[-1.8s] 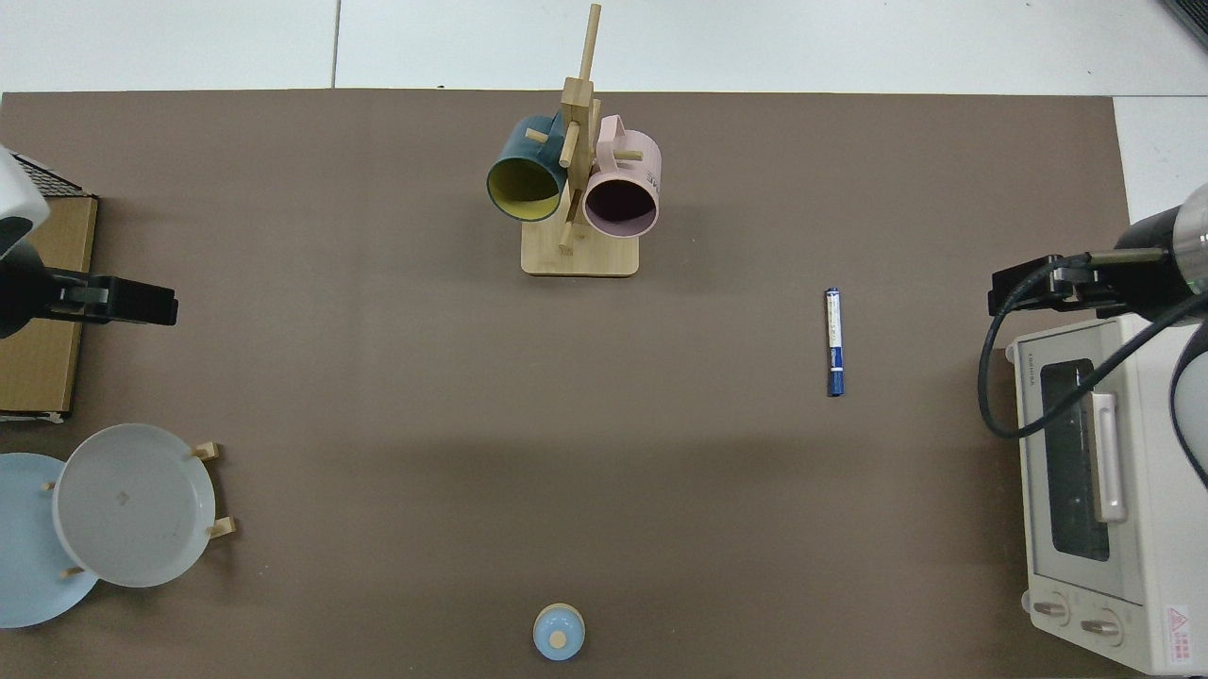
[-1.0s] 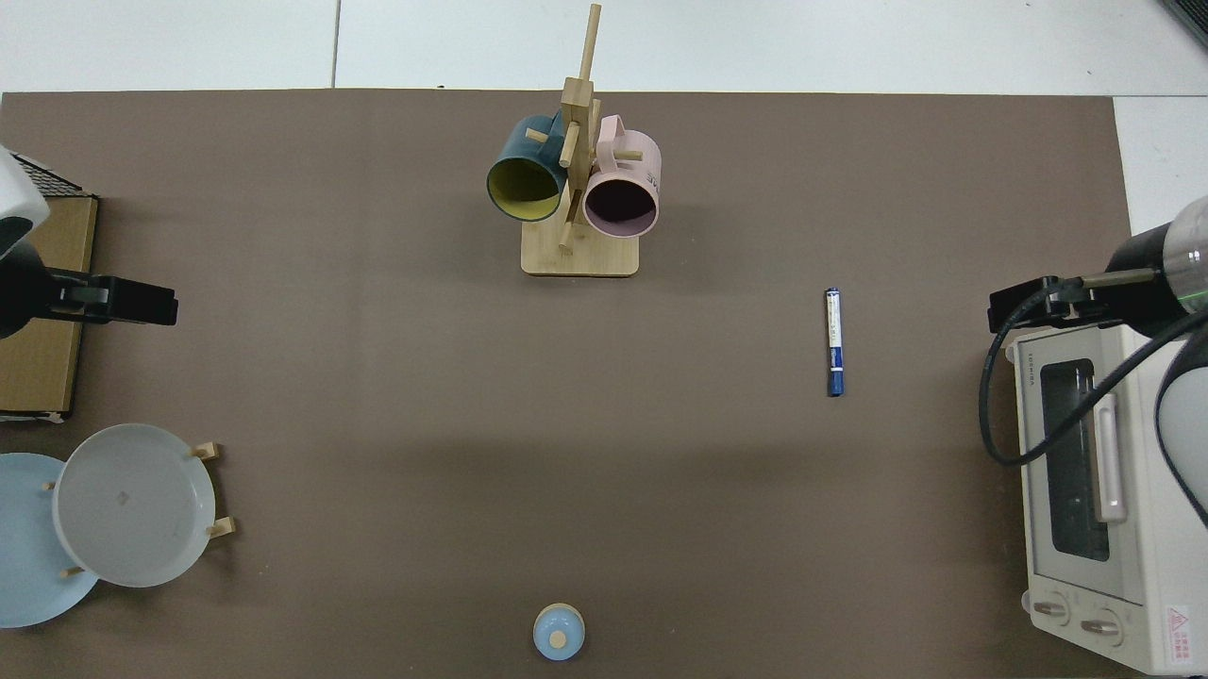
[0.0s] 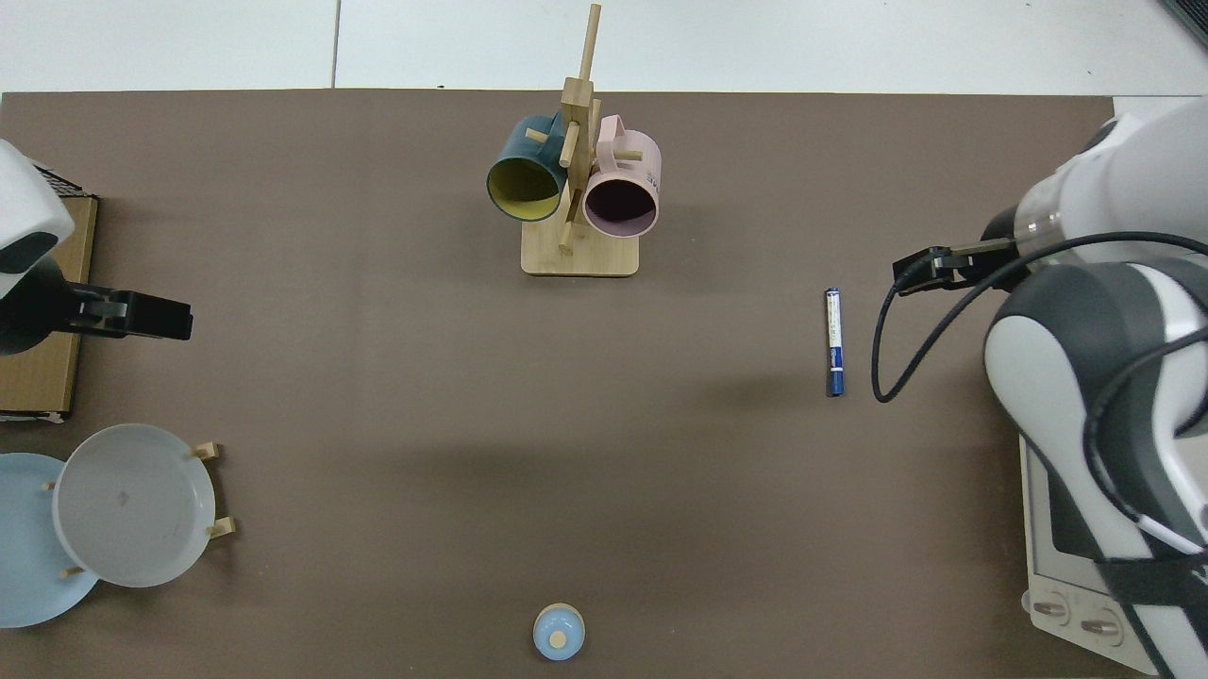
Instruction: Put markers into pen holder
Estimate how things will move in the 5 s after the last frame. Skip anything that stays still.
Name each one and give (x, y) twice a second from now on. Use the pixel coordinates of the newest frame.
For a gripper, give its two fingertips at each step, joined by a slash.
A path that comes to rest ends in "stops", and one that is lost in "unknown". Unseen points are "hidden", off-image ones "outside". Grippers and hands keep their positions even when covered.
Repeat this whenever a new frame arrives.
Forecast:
blue and white marker: (834, 341) (834, 341) (834, 341) hidden hidden hidden (878, 343) (844, 361) (756, 392) (670, 419) (611, 424)
robot's left gripper: (184, 328)/(78, 320) (194, 345)/(92, 336) (201, 352)/(100, 344) (205, 358)/(105, 351) (205, 358)/(105, 351) (205, 358)/(106, 350) (196, 344)/(91, 335) (224, 350)/(122, 326) (296, 353)/(216, 300) (406, 388)/(345, 313) (488, 442)/(439, 354)
robot's right gripper: (987, 280)/(901, 287) (914, 274)/(840, 280) (886, 290)/(820, 296) (867, 302)/(819, 304) (854, 304)/(823, 305) (846, 303)/(835, 304) (872, 298)/(859, 298) (866, 311)/(852, 309) (780, 348)/(766, 342) (708, 382)/(696, 372) (658, 396)/(647, 383)

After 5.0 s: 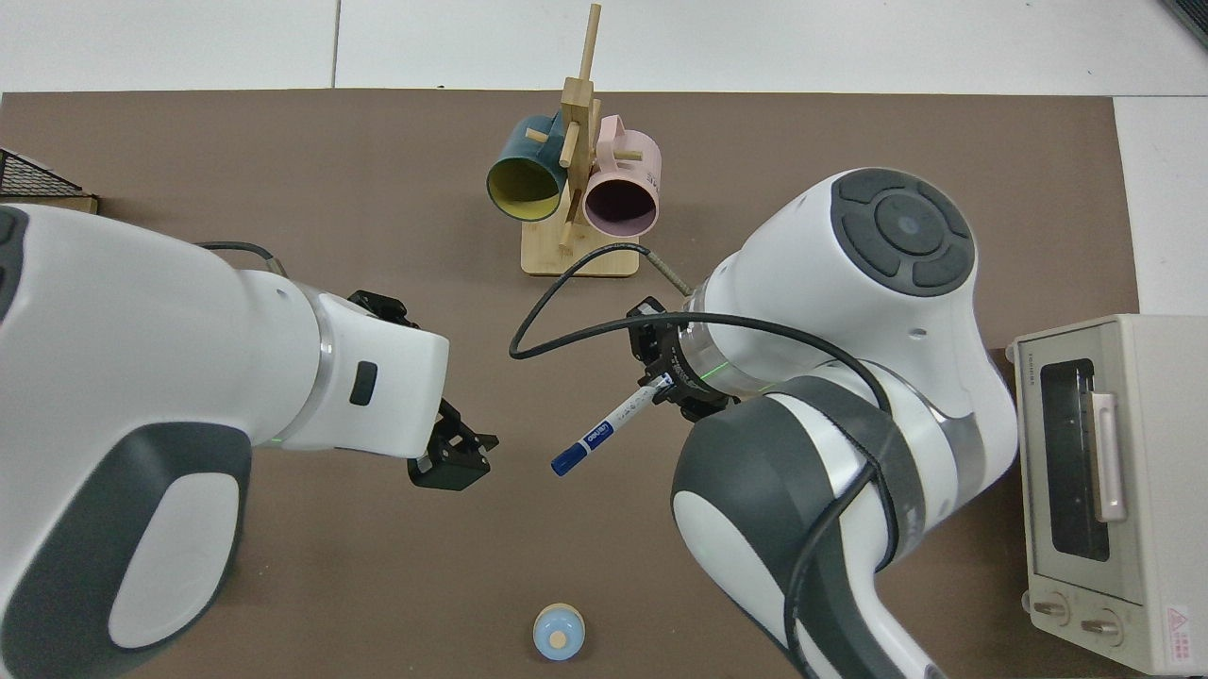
blue and white marker: (611, 424) (607, 413) (603, 413) (602, 413) (602, 415) (602, 413) (549, 396) (441, 368) hidden hidden hidden
robot's left gripper: (486, 441)/(437, 353) (568, 475)/(526, 385) (580, 478)/(540, 395) (579, 456)/(567, 430) (573, 446)/(564, 427) (571, 448)/(563, 431) (523, 430)/(515, 413) (397, 408)/(390, 390) (178, 354)/(174, 335) outside outside
robot's right gripper: (659, 396)/(648, 383) (647, 389)/(638, 376) (640, 394)/(630, 381) (640, 394)/(631, 381) (645, 402)/(627, 377) (716, 395)/(647, 333) (912, 325)/(825, 302) (1012, 299)/(922, 290) (1044, 295)/(952, 286) (1064, 294)/(970, 283) (1064, 294)/(970, 283)

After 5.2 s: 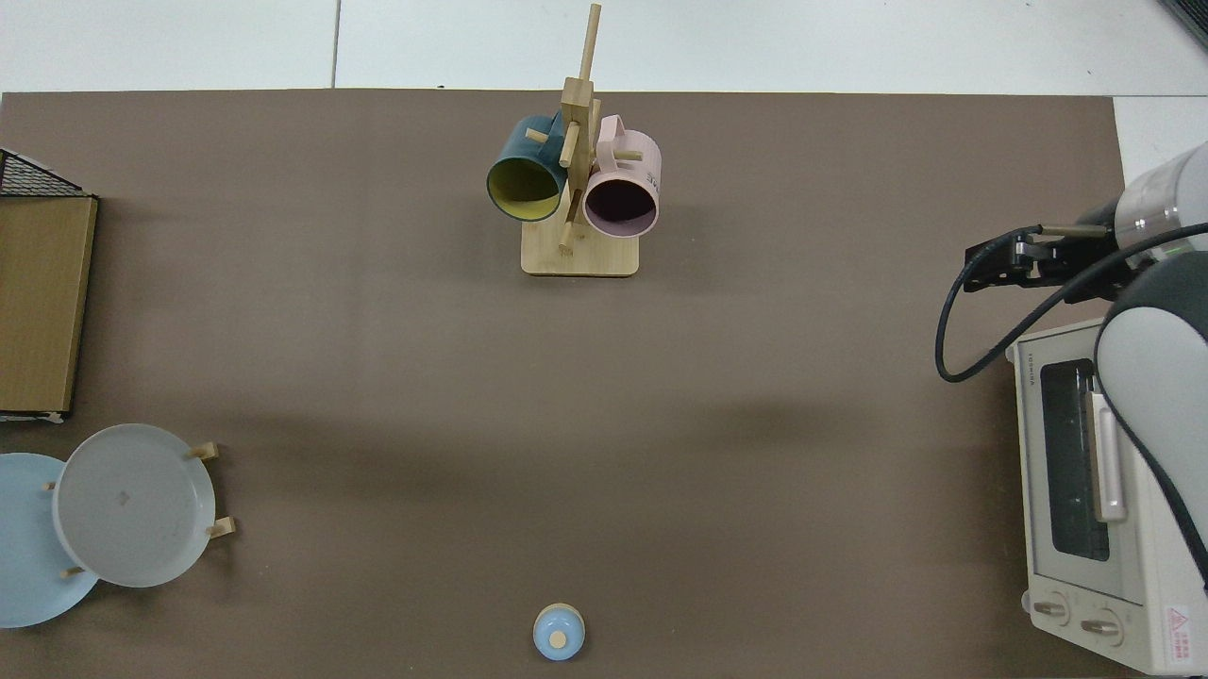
robot's left gripper: outside outside outside outside outside outside outside (33, 314)/outside (193, 296)/(95, 287) (250, 290)/(154, 302) (257, 316)/(159, 327)

